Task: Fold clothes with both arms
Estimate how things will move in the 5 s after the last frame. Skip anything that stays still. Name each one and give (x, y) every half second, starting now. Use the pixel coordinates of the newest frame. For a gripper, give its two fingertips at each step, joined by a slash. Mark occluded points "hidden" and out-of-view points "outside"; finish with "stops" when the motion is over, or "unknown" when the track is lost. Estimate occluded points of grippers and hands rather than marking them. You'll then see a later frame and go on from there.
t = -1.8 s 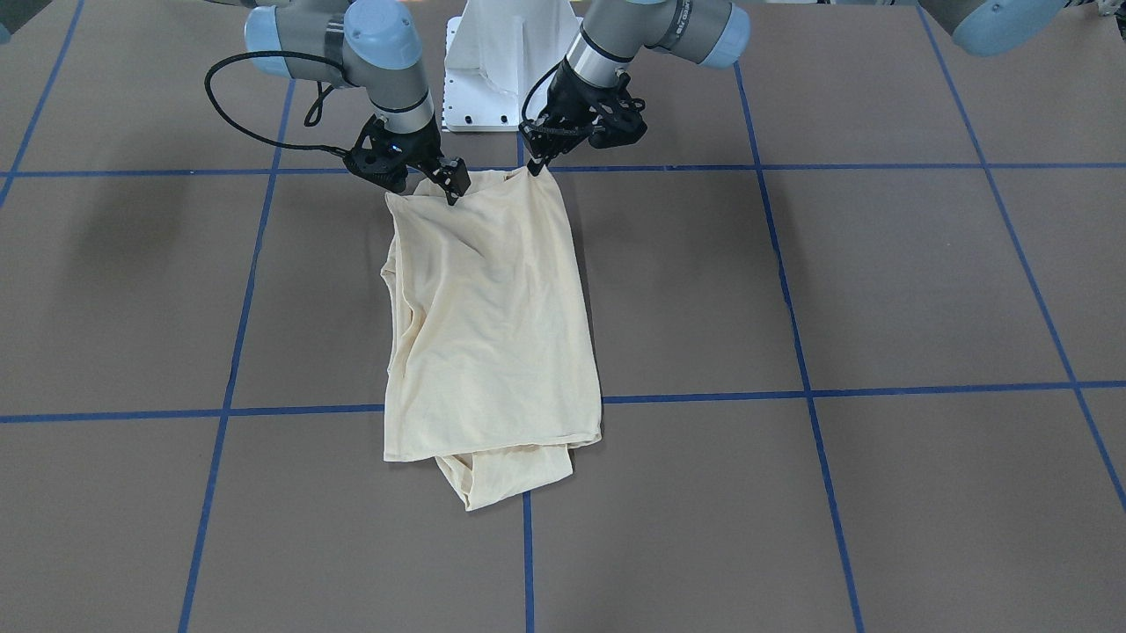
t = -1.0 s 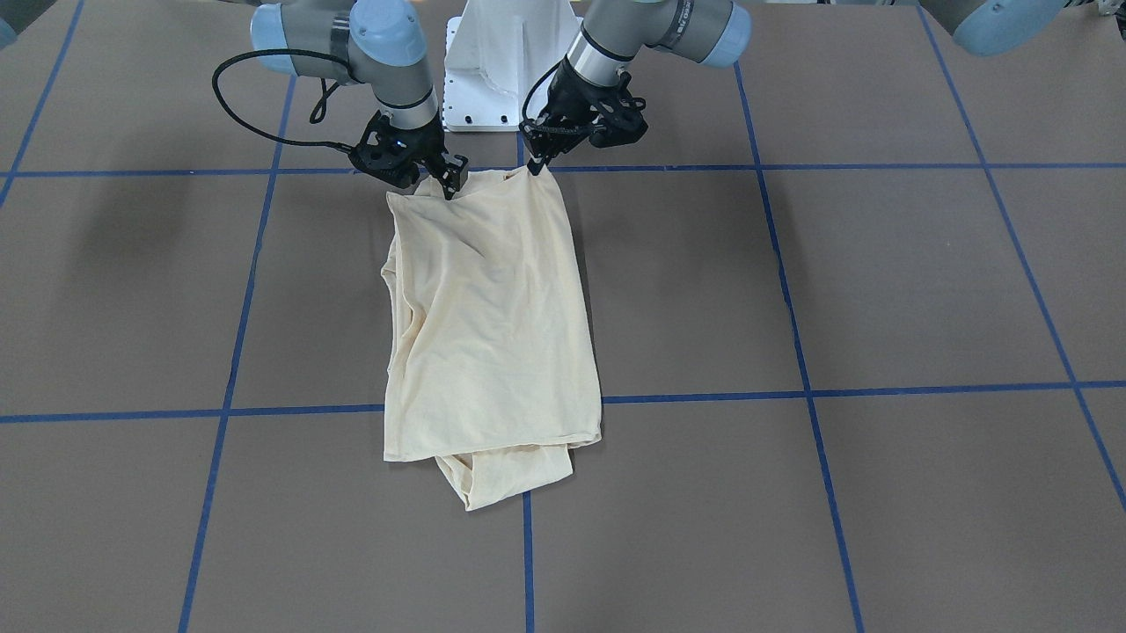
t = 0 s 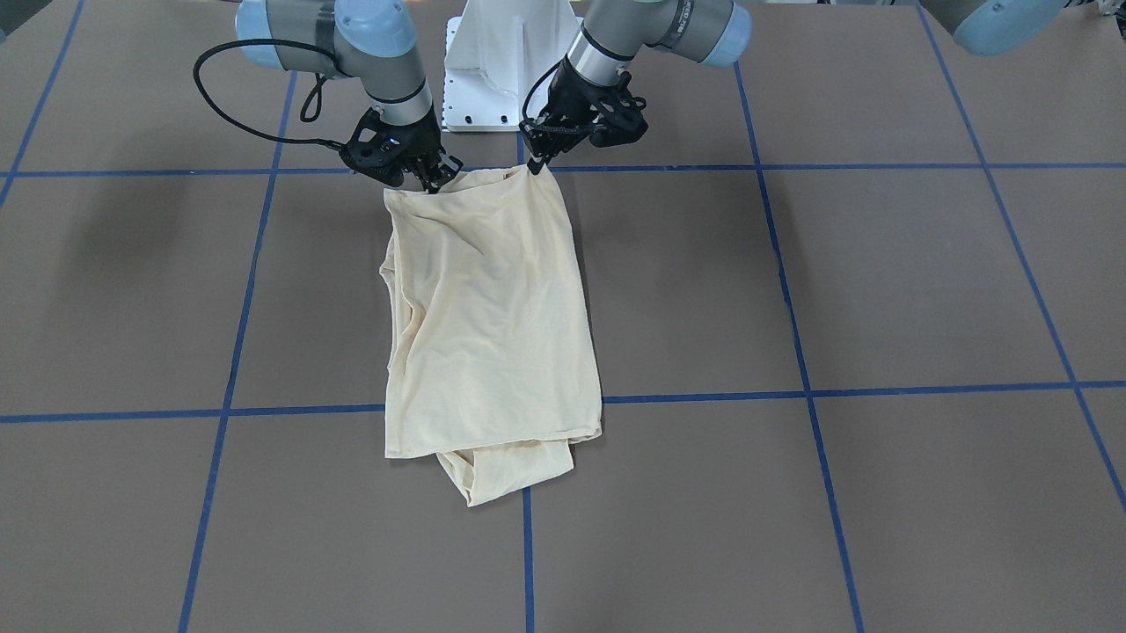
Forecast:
cream cloth garment: (489, 327) (488, 309) (488, 291) (490, 303) (494, 325) (498, 348) (496, 352) stops
robot's left gripper: (533, 173)/(532, 173) (533, 158)/(532, 158) (530, 139)/(529, 139) (539, 168)/(537, 168) (551, 274)/(549, 274) (579, 348)/(578, 349) (573, 365)/(571, 366) (607, 372)/(570, 385) (664, 365)/(613, 379) (699, 360)/(647, 371) (761, 353)/(706, 356)
robot's right gripper: (434, 193)/(432, 192) (440, 159)/(439, 159) (437, 146)/(436, 146) (412, 195)/(410, 195) (432, 284)/(430, 283) (447, 386)/(445, 385) (445, 407)/(444, 406) (460, 414)/(439, 404) (509, 377)/(448, 360) (509, 368)/(446, 367) (429, 420)/(356, 426)

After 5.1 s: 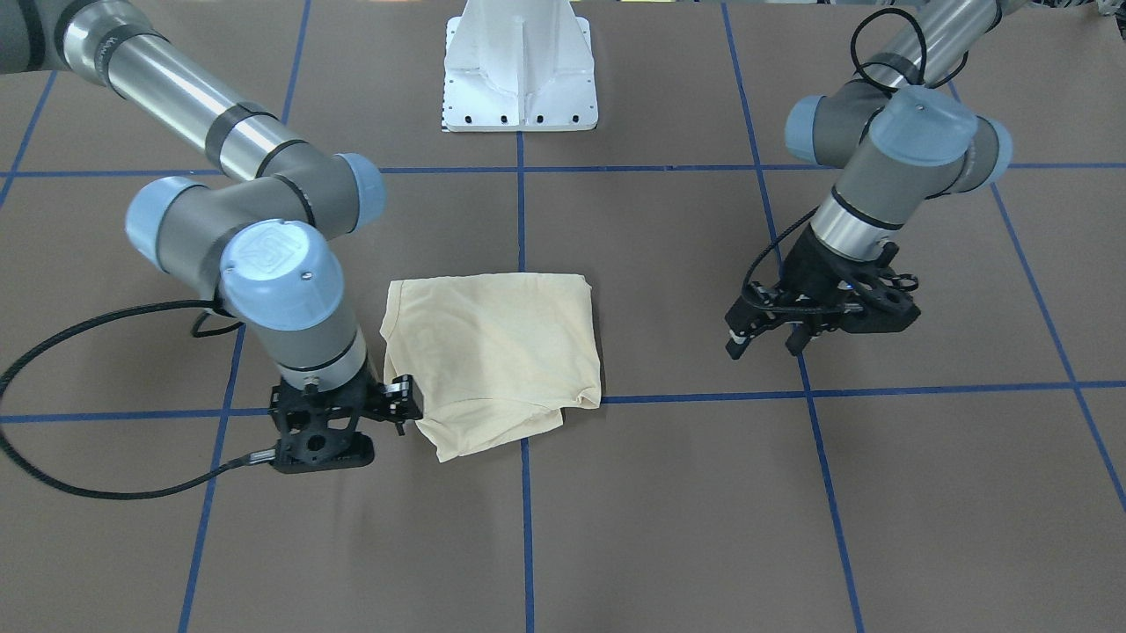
robot's left gripper: (788, 353)/(733, 355) (971, 355)/(904, 350) outside/(1097, 313) outside outside outside outside outside outside stops
robot's right gripper: (400, 428)/(325, 435) (224, 425)/(141, 439) (83, 361)/outside outside outside outside outside outside outside outside outside

